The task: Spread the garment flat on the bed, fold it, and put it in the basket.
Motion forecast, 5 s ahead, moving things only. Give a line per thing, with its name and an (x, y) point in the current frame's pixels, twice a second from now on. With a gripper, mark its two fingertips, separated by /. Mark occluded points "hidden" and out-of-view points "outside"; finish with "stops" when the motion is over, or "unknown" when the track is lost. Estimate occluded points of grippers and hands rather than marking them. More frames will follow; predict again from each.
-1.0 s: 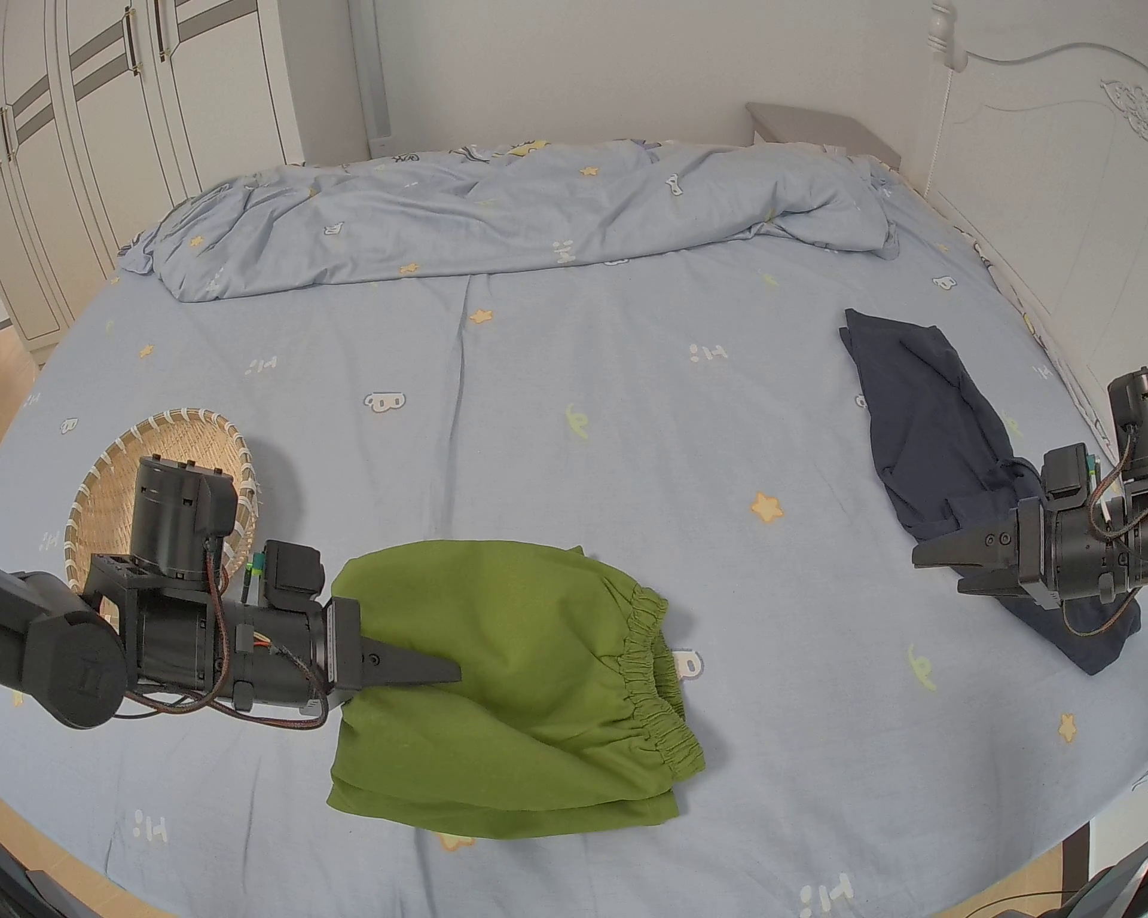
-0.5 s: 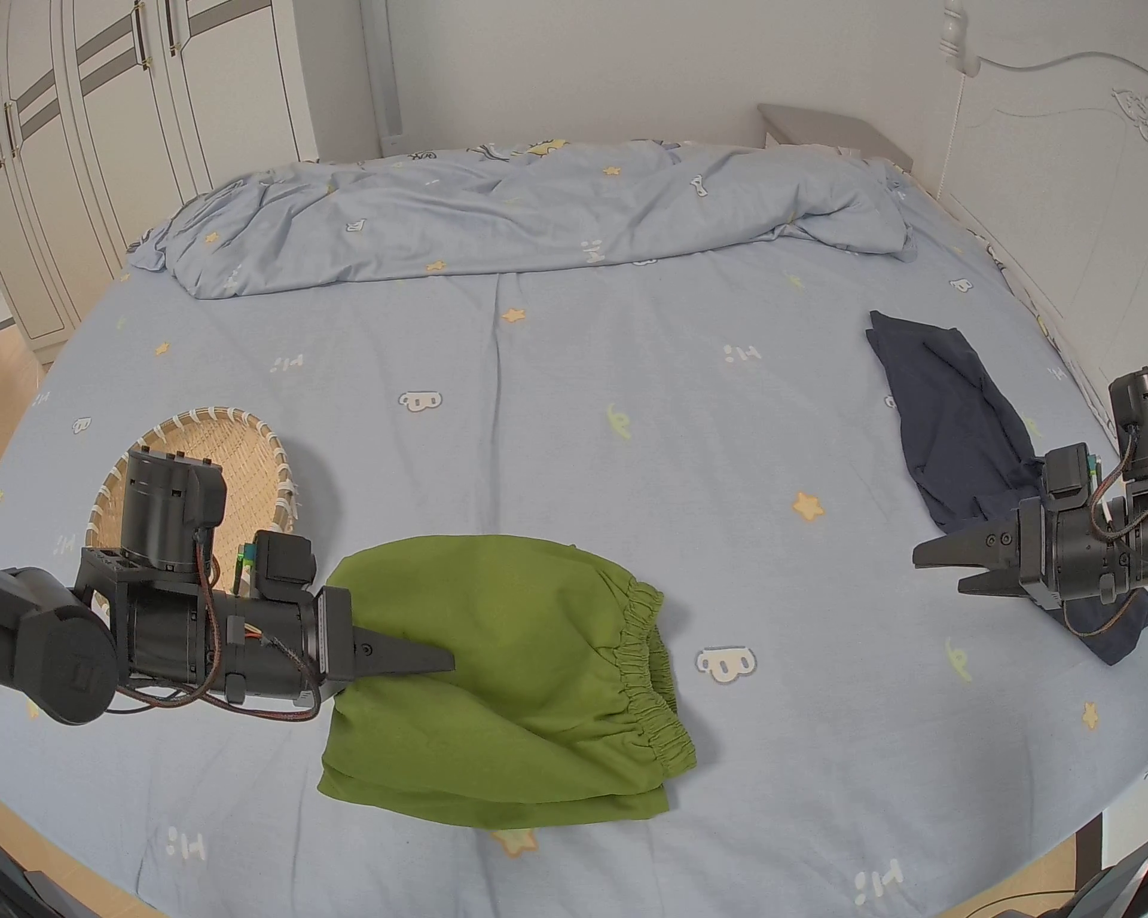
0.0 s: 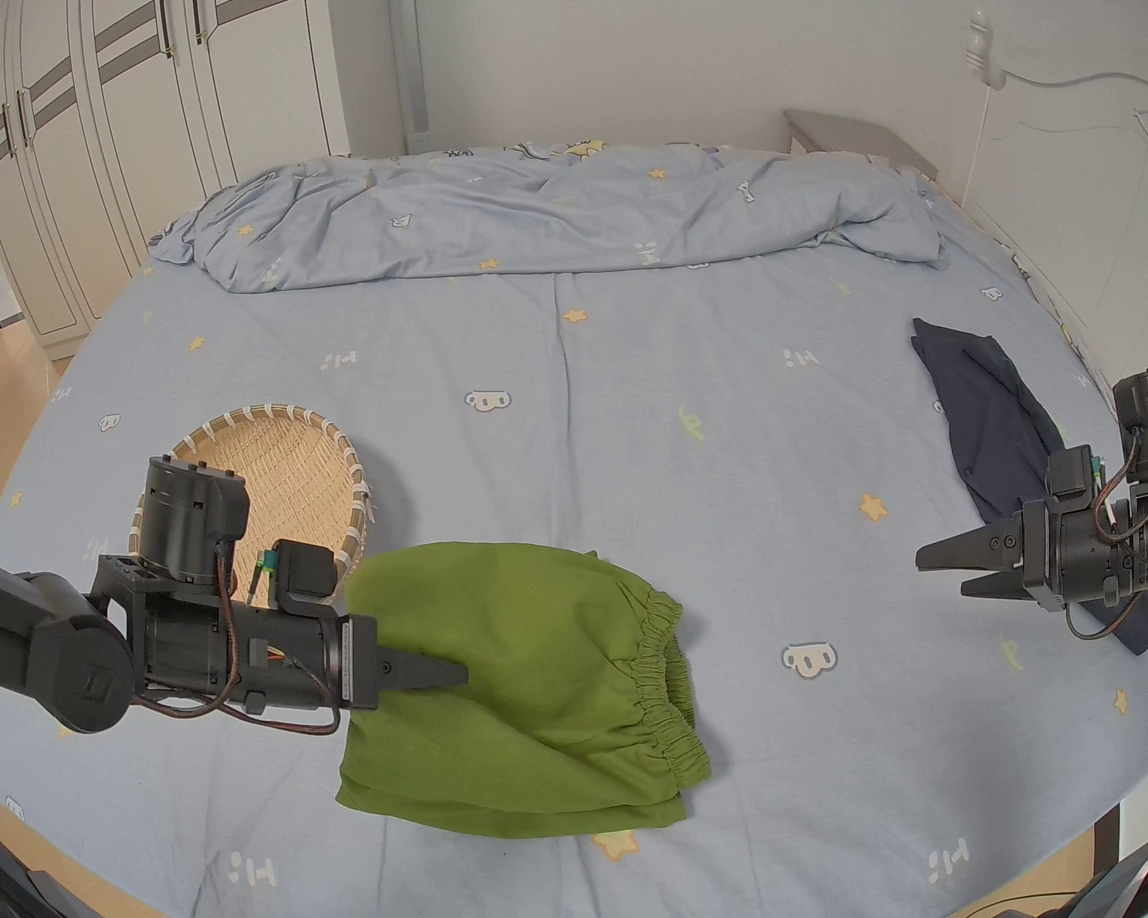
green shorts: (518, 688) (529, 635) (454, 512) (322, 425) (248, 472) (262, 554) (256, 554) stops
robot's left gripper: (457, 662)/(464, 662) (503, 586)/(512, 592) (393, 427)/(402, 432) (238, 318)/(244, 319) (174, 384)/(179, 383) (215, 535)/(220, 533) (234, 548)/(256, 540) (177, 490)/(236, 465) (117, 439)/(178, 417) (69, 616)/(118, 659) (97, 819)/(170, 906)
robot's right gripper: (922, 561)/(965, 587) (929, 555)/(972, 581) (934, 539)/(976, 567) (943, 531)/(983, 559) (942, 532)/(983, 559) (938, 539)/(977, 564) (936, 542)/(976, 565) (939, 539)/(978, 562) (955, 536)/(993, 558) (1078, 627)/(1096, 609) (1117, 800)/(1145, 739)

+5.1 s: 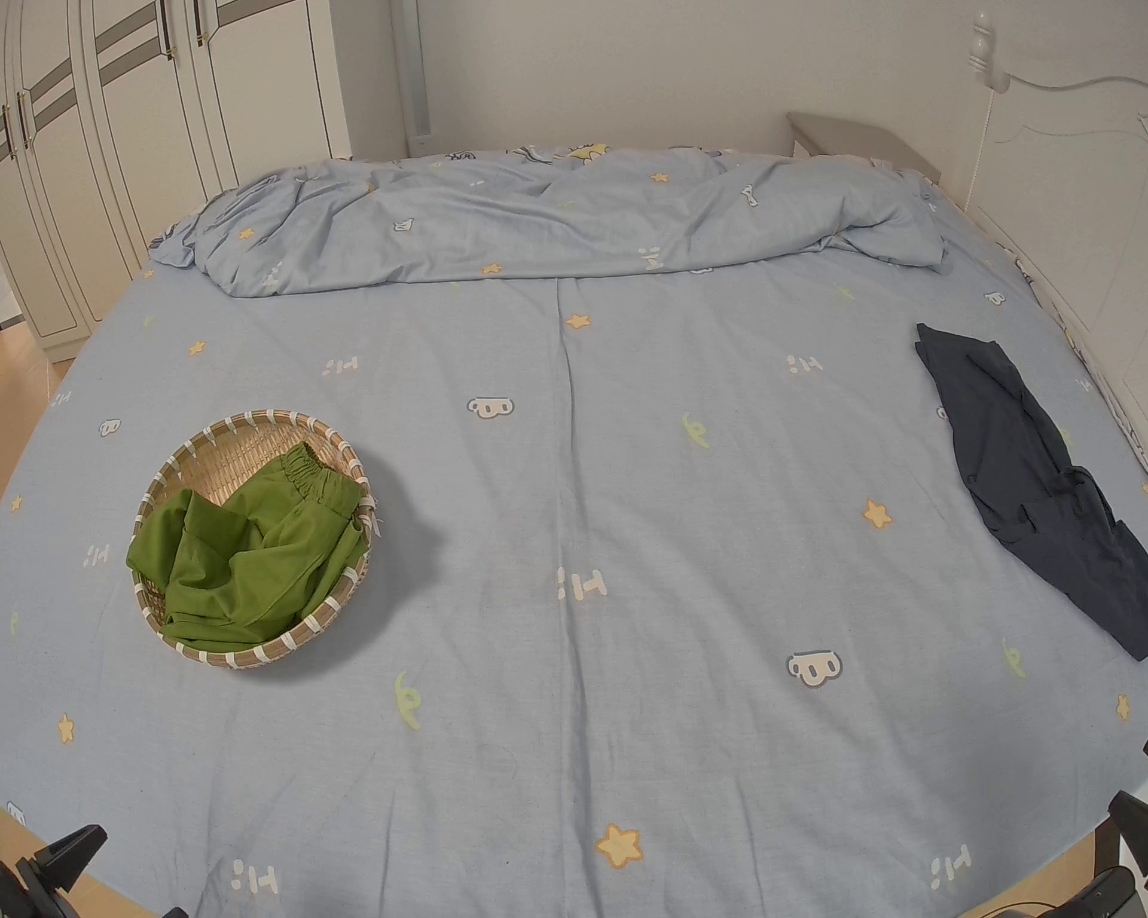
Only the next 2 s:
robot's left gripper: (100, 823)/(176, 903) (56, 775)/(137, 825) (52, 771)/(133, 814) (52, 771)/(132, 813) unknown
robot's right gripper: (1114, 796)/(1147, 742) (1094, 743)/(1147, 705) (1067, 764)/(1132, 724) (1054, 780)/(1118, 738) unknown

